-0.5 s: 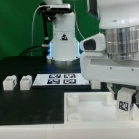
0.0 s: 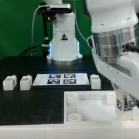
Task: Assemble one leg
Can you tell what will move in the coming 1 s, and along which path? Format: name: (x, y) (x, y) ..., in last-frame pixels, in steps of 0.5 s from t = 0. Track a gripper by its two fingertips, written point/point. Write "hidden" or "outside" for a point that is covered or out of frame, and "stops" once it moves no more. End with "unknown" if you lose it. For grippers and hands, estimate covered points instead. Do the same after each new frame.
gripper: (122, 98)/(129, 104) (127, 98)/(128, 105) (128, 96)/(127, 108)

